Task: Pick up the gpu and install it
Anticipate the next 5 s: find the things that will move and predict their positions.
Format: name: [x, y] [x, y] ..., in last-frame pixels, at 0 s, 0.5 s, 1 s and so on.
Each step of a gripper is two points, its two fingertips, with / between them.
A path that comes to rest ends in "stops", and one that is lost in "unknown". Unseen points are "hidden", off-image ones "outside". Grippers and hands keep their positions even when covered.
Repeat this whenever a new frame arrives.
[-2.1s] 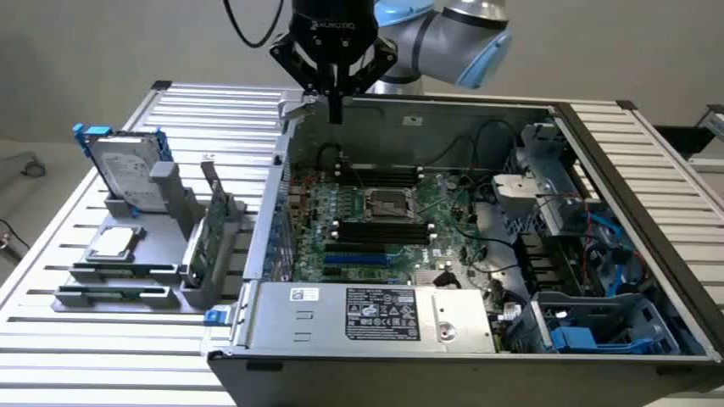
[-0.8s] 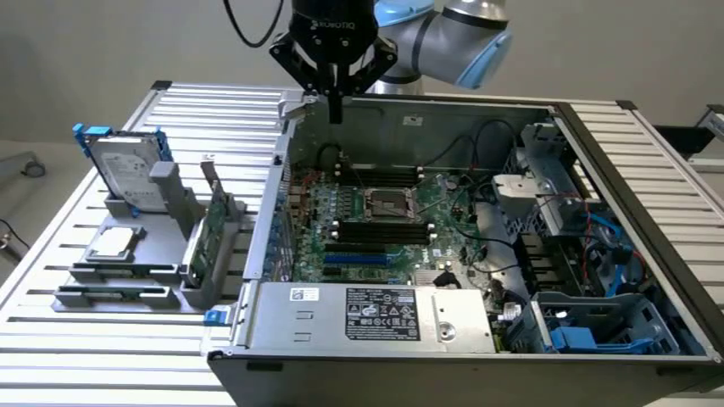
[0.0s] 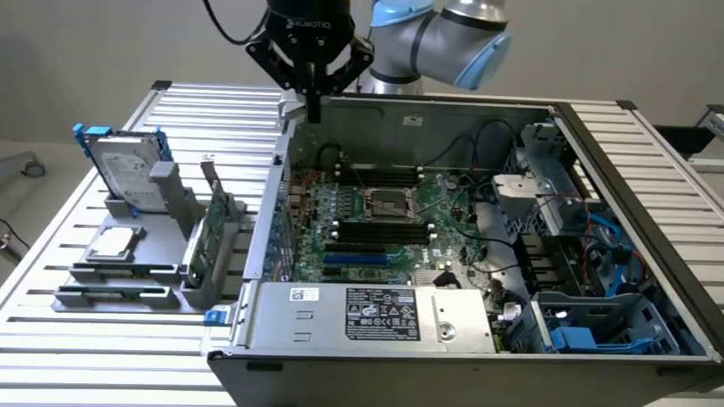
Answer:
gripper: [314, 118]/[313, 118] [294, 118]/[294, 118] [275, 119]/[274, 119] [256, 121]/[255, 121] [238, 123]/[238, 123] [222, 126]/[221, 126] [203, 127]/[202, 127] [196, 129]/[195, 129] [194, 130]/[193, 130] stops

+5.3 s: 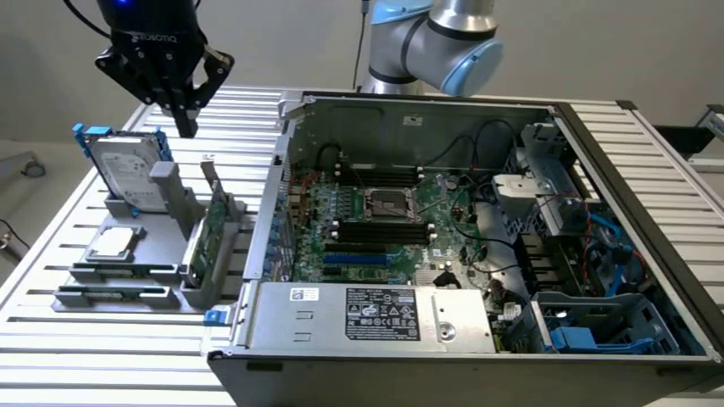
gripper: [190, 134]/[189, 134] [186, 136]/[186, 136] [186, 136]/[186, 136] [186, 136]/[185, 136] [187, 136]/[184, 136] [195, 137]/[175, 136] [192, 142]/[168, 141] [189, 148]/[166, 147] [190, 155]/[167, 154] [192, 161]/[169, 161] [193, 167]/[170, 168]

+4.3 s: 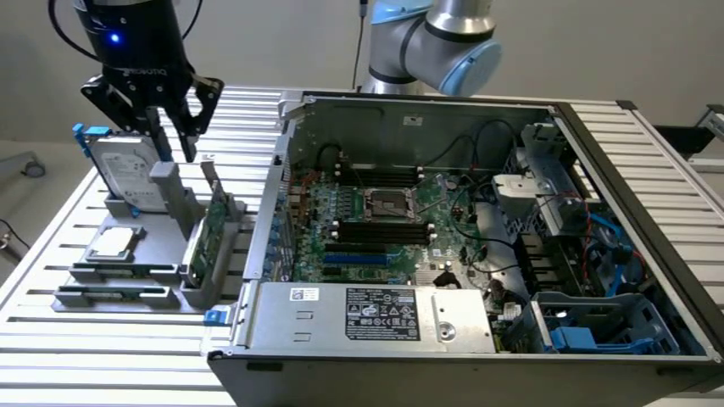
gripper: [191, 159]/[168, 159] [192, 165]/[169, 165] [193, 171]/[171, 172] [193, 177]/[170, 178] [192, 185]/[169, 186] [192, 194]/[170, 195] [193, 202]/[171, 203] [198, 208]/[176, 209] [203, 213]/[182, 214] [205, 218]/[184, 218] [207, 221]/[187, 222]

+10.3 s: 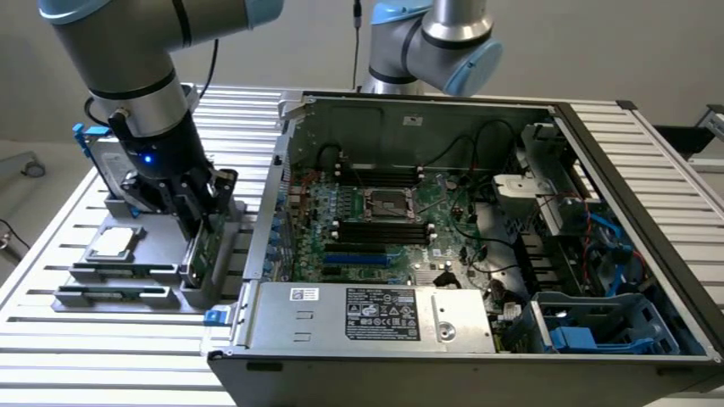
green graphics card: [206, 235] [206, 235] [206, 235] [205, 234] [203, 231] [198, 222] [193, 210] [191, 200] [191, 189] [197, 177] [212, 163]
gripper: [212, 228]/[193, 228] [209, 228]/[197, 229] [209, 228]/[197, 229] [209, 228]/[197, 228] [206, 222]/[194, 223] [202, 211]/[189, 212] [197, 200]/[184, 200] [192, 187]/[179, 187] [191, 173]/[177, 173] [204, 159]/[189, 159] [218, 143]/[203, 143]

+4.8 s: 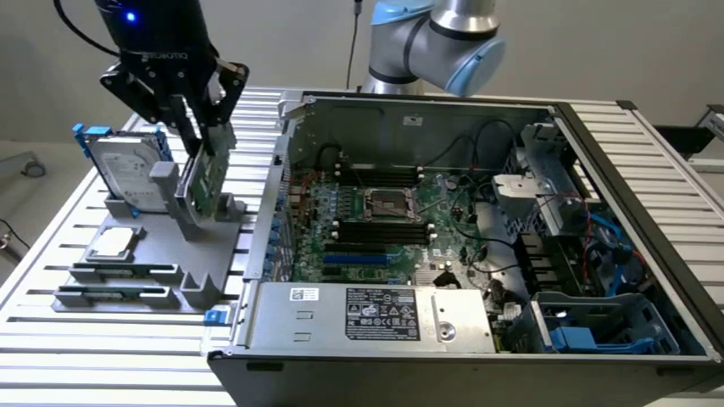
green graphics card: [206, 168] [220, 156] [237, 142] [255, 129] [277, 132] [297, 137] [321, 144] [345, 150] [365, 155] [385, 160] [394, 162]
gripper: [213, 150]/[197, 150] [227, 133]/[212, 133] [245, 116]/[228, 116] [264, 105]/[248, 105] [287, 107]/[270, 107] [309, 113]/[293, 113] [332, 121]/[316, 121] [353, 128]/[338, 128] [374, 134]/[359, 134] [393, 139]/[378, 139] [396, 140]/[381, 140]

